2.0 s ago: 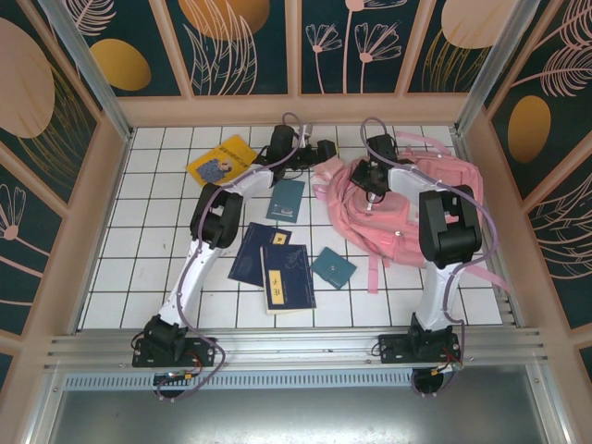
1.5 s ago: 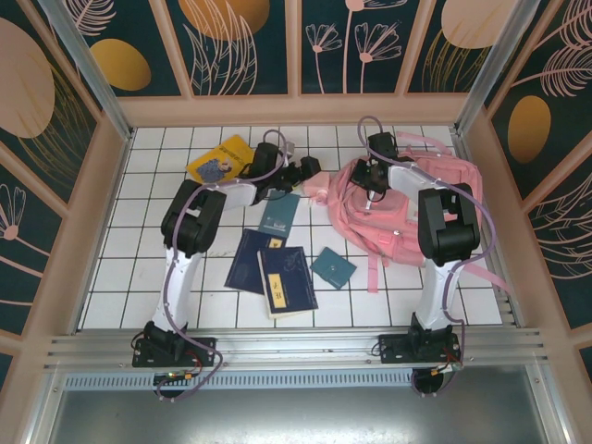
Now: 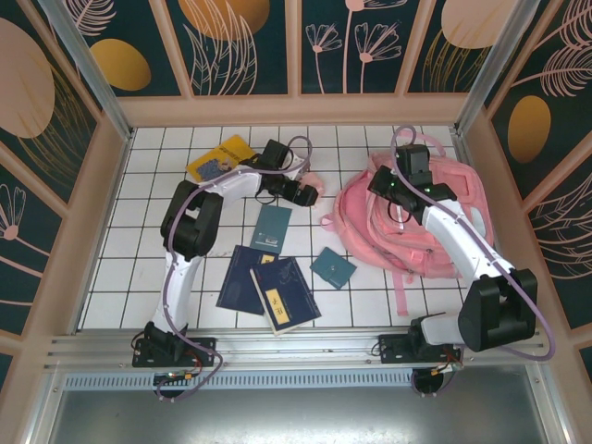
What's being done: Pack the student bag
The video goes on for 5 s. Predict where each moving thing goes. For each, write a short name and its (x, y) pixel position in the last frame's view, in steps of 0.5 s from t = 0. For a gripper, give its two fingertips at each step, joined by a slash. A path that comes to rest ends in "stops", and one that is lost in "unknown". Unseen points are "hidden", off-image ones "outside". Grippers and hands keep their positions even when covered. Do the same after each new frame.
pink crank pencil sharpener: (311, 186) (311, 186) (311, 186) (313, 186) (311, 176) (307, 158) (355, 186) hidden hidden hidden hidden
pale green case: hidden hidden hidden hidden hidden (398, 241) (392, 242) (387, 241) (382, 239) stops
robot's left gripper: (291, 190)/(312, 199) (285, 180)/(308, 192) (295, 171)/(314, 188) (297, 183)/(311, 196) (298, 185)/(310, 195) (294, 163)/(309, 169) (336, 191)/(348, 192) (377, 197)/(387, 192) (399, 192)/(412, 185) (389, 193)/(410, 187) (356, 175)/(383, 170)
robot's right gripper: (376, 180)/(377, 181) (375, 186)/(375, 186) (375, 185)/(376, 186) (375, 188)/(376, 188) (375, 189)/(376, 189) (386, 162)/(386, 162) (381, 163)/(382, 164) (382, 157)/(383, 158) (375, 153)/(376, 153) (384, 150)/(385, 151) (405, 150)/(405, 150)

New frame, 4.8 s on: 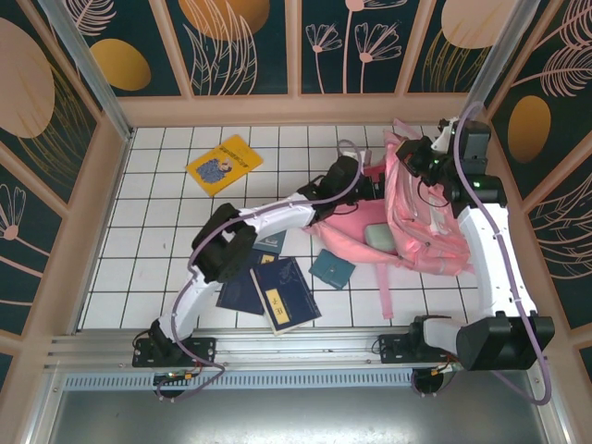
thick navy book with yellow label and drawing: (286, 294) (286, 294) (286, 294) (286, 294) (289, 294) (292, 286) (288, 276) (285, 269) (288, 254) (293, 235) (304, 214)
robot's left gripper: (373, 185)/(397, 180) (318, 169)/(347, 162) (253, 230)/(283, 220) (246, 269)/(268, 258) (262, 266)/(275, 259) (273, 259)/(273, 258) (266, 243)/(266, 243) (266, 230)/(266, 230) (266, 230)/(266, 230) (248, 221)/(273, 218) (258, 212)/(277, 204)
robot's right gripper: (399, 150)/(399, 150) (421, 151)/(421, 151) (396, 155)/(397, 155) (380, 177)/(381, 178) (375, 188)/(375, 188) (373, 190)/(377, 191) (346, 190)/(370, 194) (300, 241)/(321, 241) (291, 253)/(296, 256) (304, 242)/(305, 243) (323, 204)/(324, 205)

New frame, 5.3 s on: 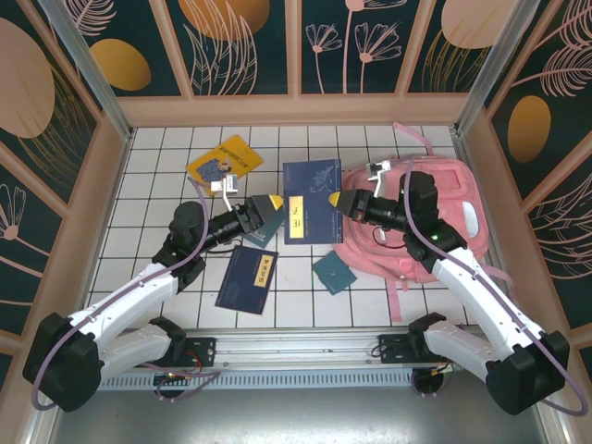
thick navy book with yellow label and drawing: (313, 202) (308, 191) (302, 191) (301, 194) (298, 197) (280, 204) (256, 211) (253, 215) (260, 215) (299, 206) (358, 204)
robot's left gripper: (273, 206)/(281, 200) (278, 206)/(282, 200) (286, 203)/(286, 199) (284, 203)/(281, 202) (284, 205)/(283, 205) (278, 209)/(279, 208) (245, 218)/(247, 217) (244, 220)/(246, 219) (246, 221)/(248, 220) (286, 212)/(287, 212) (350, 210)/(350, 209)
robot's right gripper: (332, 198)/(333, 198) (329, 187)/(329, 187) (324, 187)/(324, 188) (323, 188)/(323, 189) (316, 194)/(317, 195) (329, 189)/(341, 191) (331, 216)/(348, 218) (330, 209)/(343, 209) (340, 208)/(341, 208) (373, 170)/(373, 170) (378, 173)/(379, 174)

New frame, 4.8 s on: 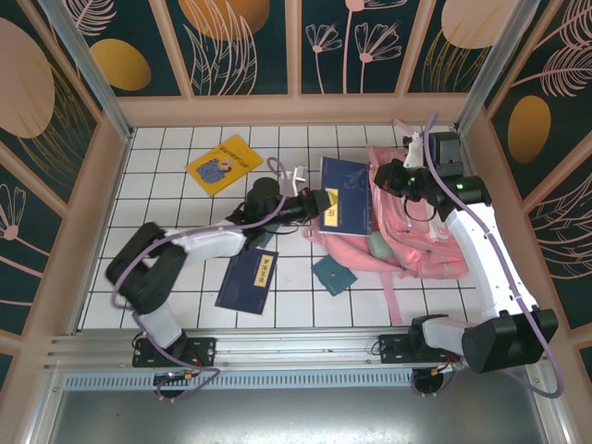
thick navy book with yellow label and drawing: (345, 197) (378, 214) hidden hidden hidden hidden hidden hidden hidden hidden hidden
plain navy book with yellow label: (247, 279) (247, 279) (247, 279) (247, 279) (247, 279) (247, 279) (247, 279) (247, 279) (249, 280) (253, 276) (263, 265)
pale green case: (383, 244) (386, 244) (381, 242) (375, 243) (373, 242) (369, 244) hidden hidden hidden hidden hidden
robot's left gripper: (334, 200)/(334, 199) (373, 210)/(373, 209) (404, 205)/(405, 204) (398, 213)/(409, 203) (358, 211)/(372, 204) (273, 189)/(297, 181) (242, 228)/(268, 219) (215, 266)/(236, 250) (230, 271)/(247, 256) (232, 270)/(248, 254) (222, 256)/(241, 241)
robot's right gripper: (376, 177)/(376, 177) (376, 171)/(377, 172) (372, 169)/(372, 169) (373, 166)/(373, 167) (384, 167)/(384, 167) (363, 185)/(363, 185) (345, 177)/(363, 178) (287, 252)/(303, 254) (268, 266)/(282, 270) (266, 261)/(271, 263) (271, 253)/(273, 254)

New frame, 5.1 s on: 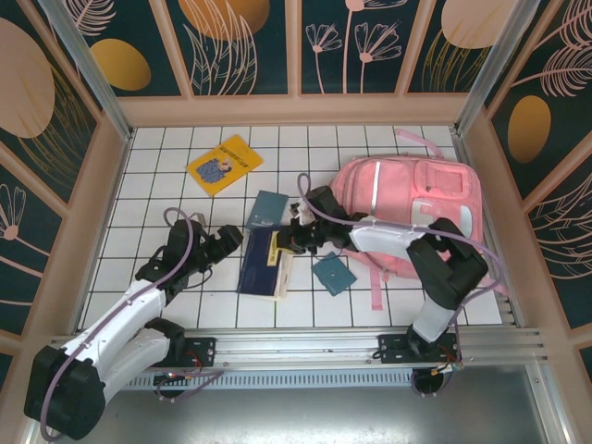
plain navy book with yellow label: (265, 263) (287, 234) (285, 238) (283, 236) (285, 237) (294, 236) (297, 240) (294, 254) (293, 267) (299, 265) (299, 247)
small teal wallet: (334, 274) (334, 274) (334, 274) (334, 274) (334, 274) (334, 274) (334, 274) (336, 276) (339, 281) (344, 289) (344, 290)
robot's left gripper: (219, 250)/(239, 235) (249, 253)/(259, 239) (260, 242)/(265, 231) (280, 237)/(278, 228) (281, 237)/(281, 233) (279, 236)/(280, 234) (277, 230)/(278, 228) (250, 262)/(264, 249) (254, 275)/(266, 259) (257, 272)/(269, 256) (260, 259)/(274, 244)
robot's right gripper: (275, 246)/(276, 247) (300, 219)/(301, 220) (300, 223)/(301, 224) (299, 222)/(300, 223) (303, 219)/(306, 221) (323, 192)/(337, 197) (315, 213)/(331, 222) (304, 232)/(324, 235) (296, 249)/(316, 248) (296, 255)/(298, 256) (306, 217)/(307, 218)

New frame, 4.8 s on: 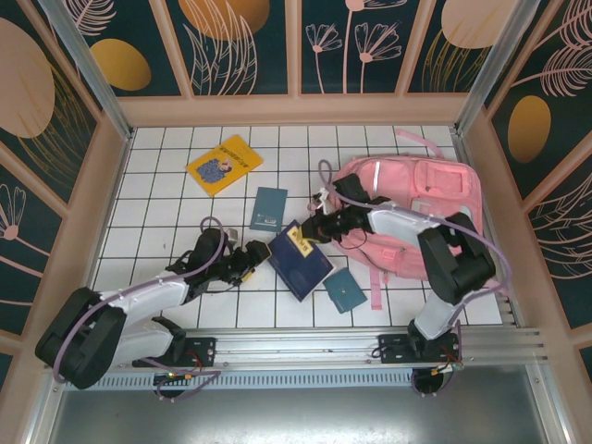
pink backpack: (403, 216) (403, 216) (403, 216) (403, 216) (403, 216) (403, 216) (403, 216) (396, 216) (386, 215) stops
plain navy book with yellow label: (300, 260) (299, 228) (293, 224) (284, 228) (274, 232) (268, 237) (267, 238) (289, 221) (316, 200) (341, 197) (366, 197)
robot's left gripper: (254, 269)/(270, 254) (274, 239)/(280, 230) (277, 227)/(277, 225) (279, 226)/(279, 225) (264, 232)/(265, 231) (256, 236)/(257, 236) (256, 237)/(258, 237) (263, 219)/(264, 218) (301, 193)/(302, 192) (341, 202)/(341, 201) (354, 195)/(354, 194)
robot's right gripper: (299, 237)/(301, 238) (305, 204)/(306, 205) (303, 198)/(304, 200) (301, 200)/(302, 201) (334, 182)/(351, 189) (329, 190)/(345, 194) (334, 192)/(336, 192) (340, 179)/(341, 179) (360, 166)/(360, 167) (364, 163)/(365, 163) (367, 161)/(368, 161)

